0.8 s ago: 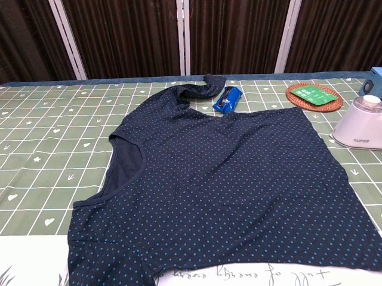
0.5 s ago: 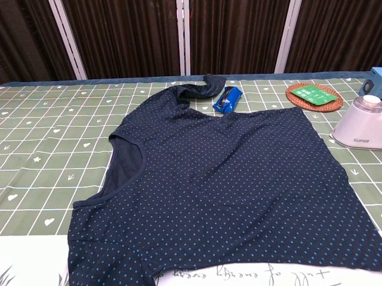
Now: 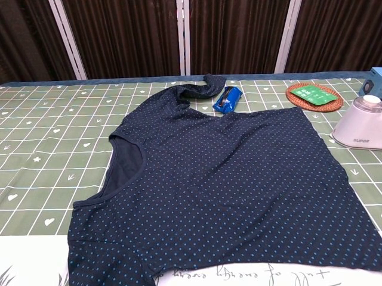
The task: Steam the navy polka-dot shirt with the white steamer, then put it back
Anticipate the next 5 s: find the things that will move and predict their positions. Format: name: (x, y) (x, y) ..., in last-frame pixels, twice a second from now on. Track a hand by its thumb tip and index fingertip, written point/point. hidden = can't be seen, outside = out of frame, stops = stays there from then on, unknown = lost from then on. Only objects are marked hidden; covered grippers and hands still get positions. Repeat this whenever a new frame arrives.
white handheld steamer: (376, 124) (376, 124) (376, 124) (377, 122) (374, 115) (344, 94) (281, 102) (238, 129) (241, 148) (267, 150) (282, 149)
right robot hand: outside outside outside outside outside (349, 84)/(335, 61) (301, 102)/(284, 79) (259, 126)/(237, 104) (263, 144)/(239, 122) (290, 147)/(265, 127) (306, 149)/(280, 127)

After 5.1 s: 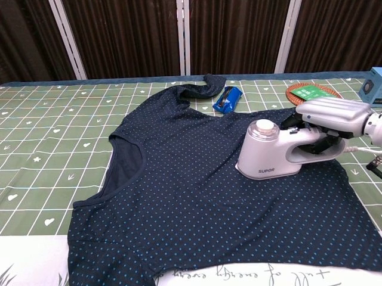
white handheld steamer: (284, 149) (255, 159) (249, 163) (292, 153) (306, 150) (267, 163) (240, 172) (288, 157) (320, 146) (342, 106) (364, 102)
right robot hand: (309, 150)/(282, 127) (279, 156)/(252, 134) (274, 159)/(246, 137) (317, 152)/(290, 130) (330, 149)/(303, 128) (292, 159)/(264, 136) (264, 167)/(236, 145) (313, 155)/(286, 133) (346, 147)/(320, 124) (368, 110)/(351, 86) outside

